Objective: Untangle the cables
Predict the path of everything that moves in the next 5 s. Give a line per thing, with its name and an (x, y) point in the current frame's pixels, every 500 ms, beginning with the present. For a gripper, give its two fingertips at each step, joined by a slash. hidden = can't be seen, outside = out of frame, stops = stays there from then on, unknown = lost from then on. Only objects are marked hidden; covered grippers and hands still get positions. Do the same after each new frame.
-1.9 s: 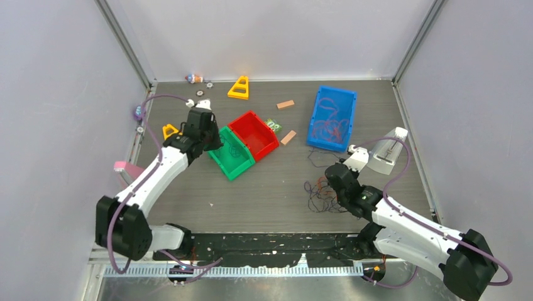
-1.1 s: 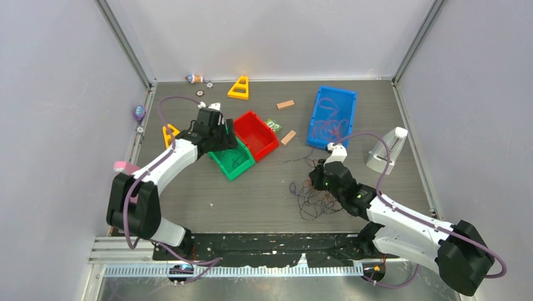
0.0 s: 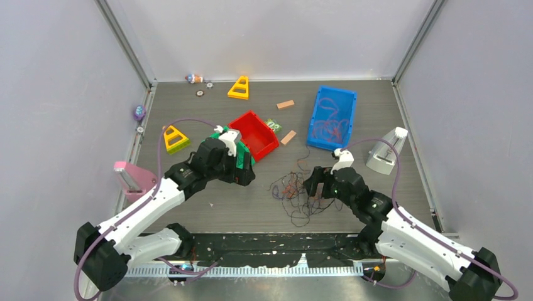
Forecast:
orange cable: (297, 186) (297, 186) (297, 186) (299, 187) (300, 188) (301, 180) (301, 159) (286, 135) (267, 136) (247, 139) (239, 150)
short black cable: (300, 196) (300, 196) (300, 196) (300, 196) (300, 196) (297, 195) (299, 184) (307, 177) (312, 172) (315, 167) (298, 172)
long black cable: (303, 195) (303, 195) (304, 195) (305, 195) (305, 195) (302, 195) (305, 184) (312, 180) (320, 176) (328, 173) (319, 176)
dark purple cable: (306, 199) (306, 199) (306, 199) (308, 199) (309, 199) (307, 198) (310, 190) (317, 190) (327, 186) (337, 182) (332, 184)
robot's left gripper: (232, 169)/(254, 175) (242, 178)/(260, 184) (262, 181)/(277, 189) (284, 156)/(295, 163) (298, 166)/(301, 168) (306, 163)/(306, 163) (303, 124)/(304, 124) (279, 93)/(280, 93) (228, 94)/(229, 95) (183, 113)/(184, 113) (214, 114)/(215, 114)
robot's right gripper: (304, 183)/(324, 181) (309, 187)/(325, 186) (303, 188)/(318, 186) (312, 166)/(326, 166) (316, 163)/(336, 163) (291, 181)/(309, 174) (299, 182)/(306, 182) (309, 182)/(314, 182) (336, 185)/(337, 186) (361, 178)/(362, 179) (331, 170)/(354, 175)

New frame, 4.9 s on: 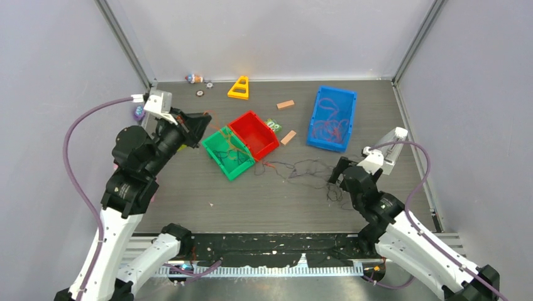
orange cable: (239, 150) (243, 151) (242, 148) (236, 146) (249, 150) (263, 184) (266, 190) (266, 190) (266, 189) (261, 190) (256, 192)
short black cable: (300, 171) (279, 176) (272, 175) (291, 173) (317, 173) (310, 177) (308, 176) (308, 176) (304, 177) (302, 178) (298, 179)
long black cable: (321, 176) (309, 176) (302, 175) (308, 175) (323, 177) (326, 181) (327, 181) (329, 182) (330, 183) (327, 184) (321, 185)
dark purple cable: (333, 185) (323, 181) (314, 176) (316, 179) (325, 182) (331, 185) (333, 186) (334, 186) (334, 187) (333, 187) (330, 188)
robot's left gripper: (210, 114)/(211, 114) (226, 118)/(227, 119) (224, 117)/(225, 117) (191, 118)/(192, 118) (159, 128)/(160, 128) (201, 129)/(204, 130) (250, 151)/(265, 161) (282, 146)/(288, 164) (296, 153)/(296, 154) (271, 148)/(271, 149) (269, 149)/(270, 150)
robot's right gripper: (334, 170)/(358, 177) (293, 175)/(311, 164) (264, 182)/(277, 164) (286, 166)/(286, 166) (328, 173)/(329, 173) (322, 170)/(322, 170) (319, 170)/(320, 170) (314, 169)/(314, 169) (313, 170)/(313, 170) (325, 164)/(327, 164) (307, 171)/(321, 168)

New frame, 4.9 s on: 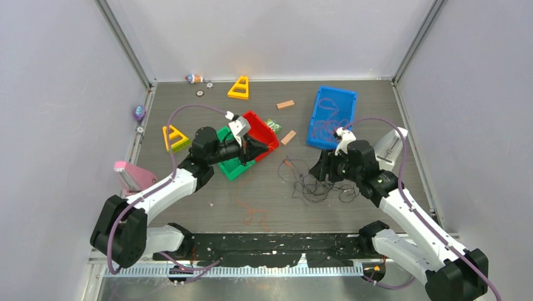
orange cable: (256, 191) (256, 195) (257, 198) (259, 197) (260, 196) (261, 195) (262, 194) (276, 191) (289, 189) (293, 189) (293, 190)
short black cable: (299, 179) (296, 183) (292, 185) (289, 184) (288, 181) (288, 178) (291, 175) (269, 167) (247, 158) (230, 158) (220, 155)
long black cable: (321, 185) (320, 185) (321, 185) (323, 183) (323, 183) (323, 183) (323, 183) (326, 179) (330, 174) (330, 175) (328, 178)
dark purple cable: (330, 188) (328, 188) (328, 187) (329, 186) (330, 186) (330, 186) (330, 184) (333, 180) (335, 176) (335, 178) (333, 182)
robot's left gripper: (268, 148)/(268, 148) (268, 153)/(268, 154) (264, 151)/(270, 159) (281, 152)/(285, 160) (275, 170)/(279, 177) (283, 164)/(288, 172) (292, 159)/(293, 160) (250, 144)/(251, 144) (214, 141)/(215, 141) (193, 145)/(194, 145) (209, 132)/(210, 132)
robot's right gripper: (311, 171)/(324, 169) (302, 173)/(315, 170) (299, 174)/(299, 174) (298, 169)/(298, 168) (299, 165)/(299, 164) (298, 163)/(299, 163) (299, 161)/(299, 161) (335, 159)/(336, 159) (367, 166)/(368, 167) (391, 170)/(393, 172) (315, 167)/(335, 164)

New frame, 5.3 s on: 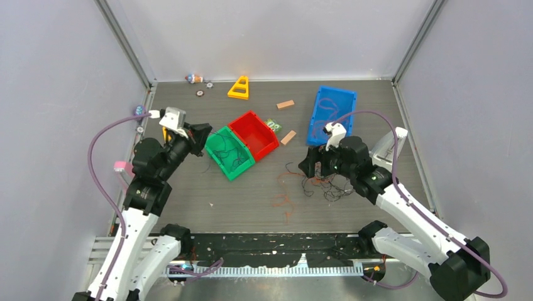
orange cable: (293, 190) (293, 190) (293, 190) (293, 190) (293, 190) (293, 190) (293, 190) (293, 190) (291, 190) (284, 187) (256, 172)
short black cable: (218, 151) (218, 148) (222, 150) (227, 154) stops
long black cable: (327, 180) (327, 180) (327, 180) (327, 180) (327, 180) (327, 180) (327, 180) (327, 181) (328, 180) (331, 178) (321, 171)
dark purple cable: (332, 184) (332, 184) (332, 184) (332, 184) (332, 184) (332, 184) (332, 184) (332, 184) (333, 183) (335, 181) (328, 171)
robot's left gripper: (210, 125)/(211, 126) (205, 125)/(206, 125) (214, 126)/(215, 126) (208, 132)/(209, 132) (218, 140)/(219, 140) (211, 132)/(224, 138) (203, 134)/(229, 139) (247, 159)/(267, 165) (268, 175)/(284, 178) (273, 182)/(274, 182) (210, 159)/(211, 158)
robot's right gripper: (300, 165)/(319, 159) (298, 160)/(316, 153) (298, 159)/(317, 152) (298, 159)/(317, 152) (298, 160)/(317, 153) (307, 164)/(328, 160) (316, 170)/(333, 171) (312, 171)/(313, 171) (313, 168)/(313, 168) (325, 163)/(326, 163) (379, 168)/(380, 169)

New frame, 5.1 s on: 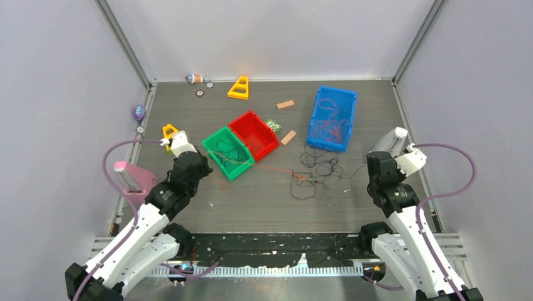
orange cable: (251, 170) (249, 165) (247, 160) (247, 160) (247, 161) (248, 165) (252, 172) (259, 179) stops
long black cable: (319, 170) (303, 173) (287, 176) (288, 177) (288, 178) (296, 173) (304, 166) (306, 158) (306, 159) (306, 160) (303, 169)
dark purple cable: (326, 170) (314, 175) (301, 180) (303, 183) (303, 183) (309, 177) (315, 172) stops
robot's left gripper: (204, 157)/(205, 157) (204, 150)/(204, 150) (206, 141)/(207, 141) (207, 143)/(208, 143) (203, 145)/(204, 145) (212, 157)/(213, 157) (235, 171)/(236, 171) (237, 149)/(256, 157) (271, 140)/(286, 154) (289, 140)/(294, 147) (285, 139)/(286, 139)
robot's right gripper: (385, 172)/(386, 172) (342, 157)/(365, 165) (290, 178)/(310, 169) (280, 170)/(289, 165) (282, 171)/(284, 170) (287, 158)/(287, 157) (299, 135)/(300, 134) (303, 127)/(304, 127) (297, 131)/(297, 131) (293, 132)/(294, 132) (290, 150)/(309, 139)

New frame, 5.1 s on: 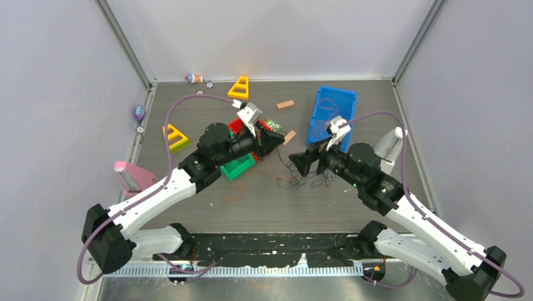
orange cable: (256, 181) (258, 179) (266, 171) (271, 160) (267, 154) (266, 161) (264, 167) (266, 168) (273, 168) stops
long black cable: (302, 170) (293, 167) (295, 163) (294, 152) (280, 141) (272, 148) (264, 156) (260, 151) (266, 148) (272, 149) (272, 147)
dark purple cable: (315, 176) (308, 179) (313, 188) (338, 192) (355, 189) (353, 194) stops
robot's left gripper: (284, 138)/(284, 138) (278, 130)/(279, 130) (242, 93)/(243, 93) (213, 97)/(214, 97) (199, 99)/(199, 99) (210, 98)/(210, 98) (209, 97)/(210, 97) (218, 94)/(219, 94) (238, 95)/(239, 95) (241, 106)/(242, 107) (235, 89)/(236, 89)
robot's right gripper: (290, 156)/(309, 144) (276, 169)/(290, 158) (307, 179)/(308, 179) (345, 180)/(346, 180) (369, 177)/(372, 180) (300, 166)/(321, 159) (260, 157)/(275, 144) (265, 177)/(280, 169) (309, 178)/(310, 178) (336, 168)/(336, 168) (335, 169)/(336, 169)

